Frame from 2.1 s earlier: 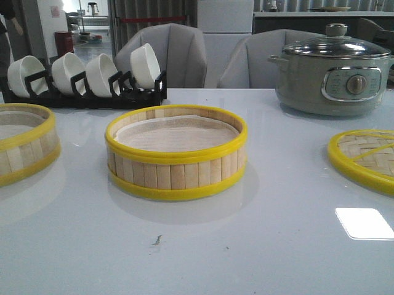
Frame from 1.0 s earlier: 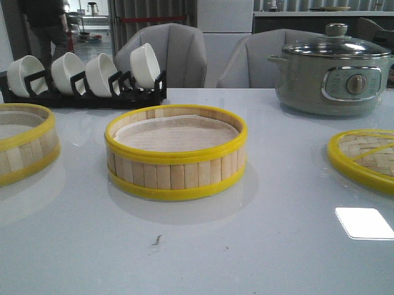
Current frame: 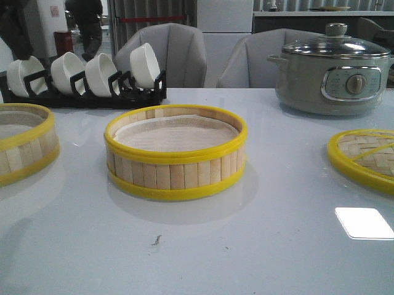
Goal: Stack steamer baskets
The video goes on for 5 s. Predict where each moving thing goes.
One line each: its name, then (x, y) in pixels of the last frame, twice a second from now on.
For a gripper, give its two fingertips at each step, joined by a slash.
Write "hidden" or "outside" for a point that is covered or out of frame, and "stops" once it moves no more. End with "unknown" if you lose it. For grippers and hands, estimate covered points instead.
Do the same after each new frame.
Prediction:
bamboo steamer basket with yellow rims: (22, 144) (22, 144) (20, 145) (26, 133) (102, 92) (147, 97) (179, 114) (177, 115) stops
left gripper: (0, 58)/(26, 58) (11, 126)/(47, 127) (32, 140)/(47, 142) (53, 119)/(65, 121) (149, 72)/(161, 72) (201, 87)/(213, 88) (237, 119)/(249, 121) (234, 120)/(246, 122) (224, 119)/(242, 123) (223, 93)/(249, 97) (243, 32)/(262, 34)

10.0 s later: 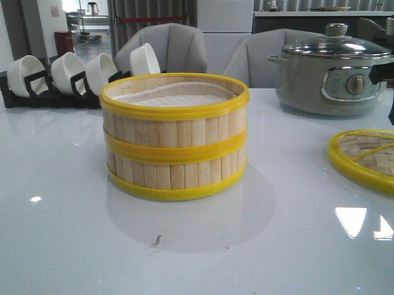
woven steamer lid with yellow rim: (369, 160) (369, 160) (369, 160) (369, 160) (369, 160) (369, 160) (369, 160) (369, 160) (353, 126) (327, 72) (296, 24)
right gripper: (393, 124)/(393, 124) (392, 139)/(393, 139) (393, 137)/(393, 137) (393, 137)/(393, 137) (393, 140)/(393, 140) (393, 141)/(393, 141) (393, 142)/(393, 142) (393, 142)/(393, 142) outside outside outside

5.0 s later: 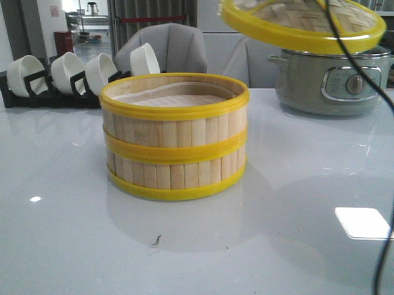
woven steamer lid with yellow rim: (303, 22) (195, 58) (177, 82) (175, 86) stops
right gripper: outside (176, 34)/(195, 33) (171, 55)/(188, 54) (169, 61)/(185, 59) (164, 60)/(188, 58) (159, 58)/(192, 56) outside outside outside outside outside

